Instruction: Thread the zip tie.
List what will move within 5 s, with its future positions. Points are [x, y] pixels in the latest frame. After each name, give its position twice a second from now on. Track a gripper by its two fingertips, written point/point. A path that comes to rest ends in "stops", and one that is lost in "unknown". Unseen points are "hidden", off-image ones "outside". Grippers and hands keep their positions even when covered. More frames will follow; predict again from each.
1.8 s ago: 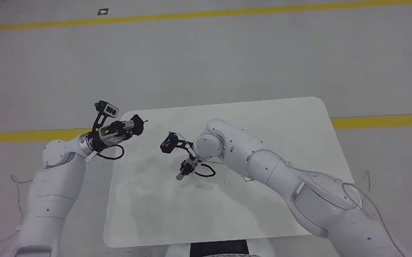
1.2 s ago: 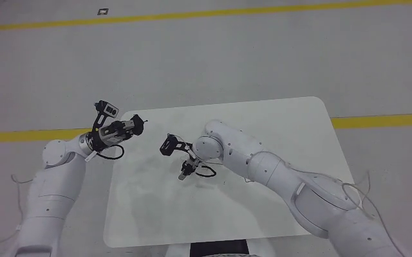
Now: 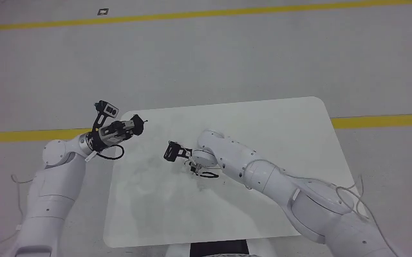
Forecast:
robot's right gripper: [190, 165]/[193, 159] [190, 164]/[193, 157] [191, 164]/[194, 158] [192, 161]/[192, 160] [191, 163]/[194, 155] [192, 162]/[194, 158] [192, 158]/[193, 157] [194, 157]/[194, 156] [195, 160]/[199, 153] [194, 164]/[200, 152] [196, 158]/[197, 155]

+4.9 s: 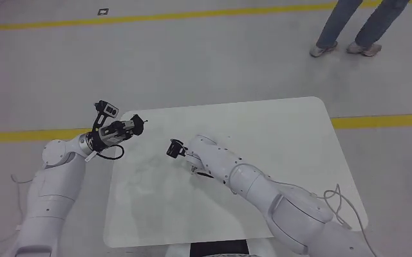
robot's right gripper: [195, 161]/[199, 153] [195, 155]/[195, 155] [196, 154]/[196, 153] [196, 155]/[196, 155] [193, 154]/[193, 154] [190, 154]/[190, 154] [187, 157]/[192, 149] [191, 157]/[195, 151] [194, 158]/[197, 154] [195, 155]/[196, 154] [194, 153]/[194, 152]

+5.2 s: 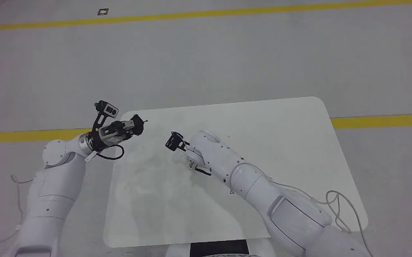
robot's right gripper: [194, 152]/[194, 152] [193, 158]/[198, 149] [192, 156]/[195, 151] [191, 157]/[195, 150] [193, 156]/[196, 150] [193, 152]/[193, 152] [194, 152]/[195, 151] [190, 159]/[193, 154] [190, 161]/[193, 155] [191, 160]/[194, 156] [192, 157]/[192, 157]

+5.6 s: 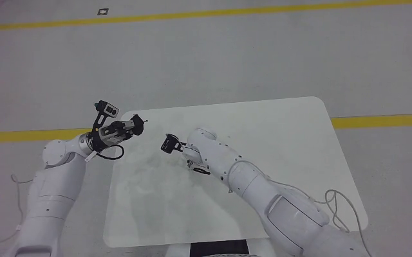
black zip tie: hidden hidden hidden [186, 156] [184, 156] [182, 153] [182, 151] [183, 151] [185, 150] [187, 146] [187, 146]
robot's right gripper: [191, 154]/[191, 153] [190, 154]/[190, 154] [189, 154]/[189, 153] [187, 154]/[187, 154] [186, 156]/[187, 156] [182, 151]/[183, 150] [186, 153]/[186, 153] [181, 149]/[181, 148] [183, 149]/[183, 149] [186, 143]/[186, 143] [185, 147]/[186, 147]

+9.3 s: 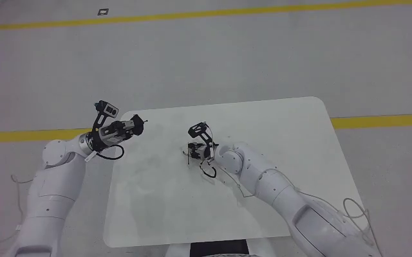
robot's right gripper: [186, 147]/[186, 147] [185, 144]/[185, 144] [185, 150]/[185, 150] [173, 158]/[194, 142] [172, 157]/[197, 141] [179, 150]/[190, 144] [182, 150]/[190, 146] [182, 150]/[189, 147] [184, 145]/[184, 145] stops

